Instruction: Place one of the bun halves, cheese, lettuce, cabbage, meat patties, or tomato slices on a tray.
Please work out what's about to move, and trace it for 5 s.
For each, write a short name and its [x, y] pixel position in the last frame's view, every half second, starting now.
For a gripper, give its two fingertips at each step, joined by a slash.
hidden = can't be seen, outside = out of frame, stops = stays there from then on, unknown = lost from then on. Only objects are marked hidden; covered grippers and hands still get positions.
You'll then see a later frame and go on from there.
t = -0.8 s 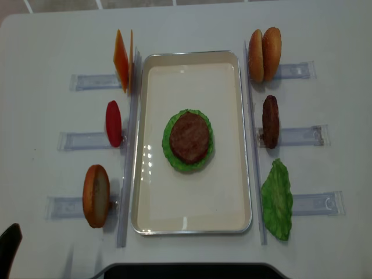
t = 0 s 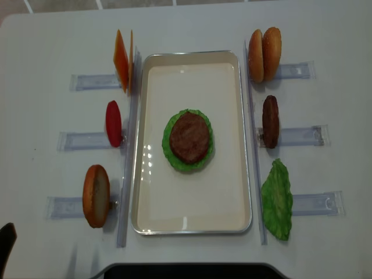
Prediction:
orange cheese slice: [131, 62] [131, 62] [131, 62] [131, 62] [131, 62] [131, 62] [131, 62] [131, 62] [138, 55] [143, 80] [158, 107]
black robot gripper: [13, 224]/[0, 273] [5, 217]/[1, 270] [46, 121]/[43, 145] [77, 46]/[62, 53] [109, 26]/[92, 32] [123, 34]/[107, 40] [135, 41]/[119, 48] [134, 47]/[126, 50] [138, 45]/[134, 46] [142, 72]/[138, 74] [157, 98]/[154, 102]

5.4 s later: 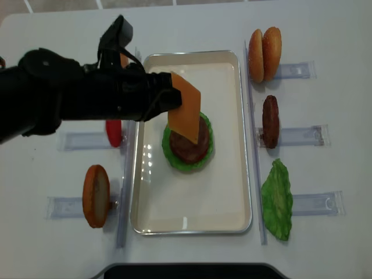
orange cheese slice: [184, 108] [193, 121] [191, 131] [188, 132] [187, 138] stops
black robot gripper: [181, 99]/[179, 103] [190, 112]/[189, 116] [186, 122]/[185, 126] [183, 119]/[181, 123] [164, 115]/[166, 110] [148, 83]/[127, 91] [89, 67]/[62, 72] [39, 76]/[10, 79] [33, 167]/[29, 185] [24, 215]/[20, 248] [14, 220]/[5, 270]

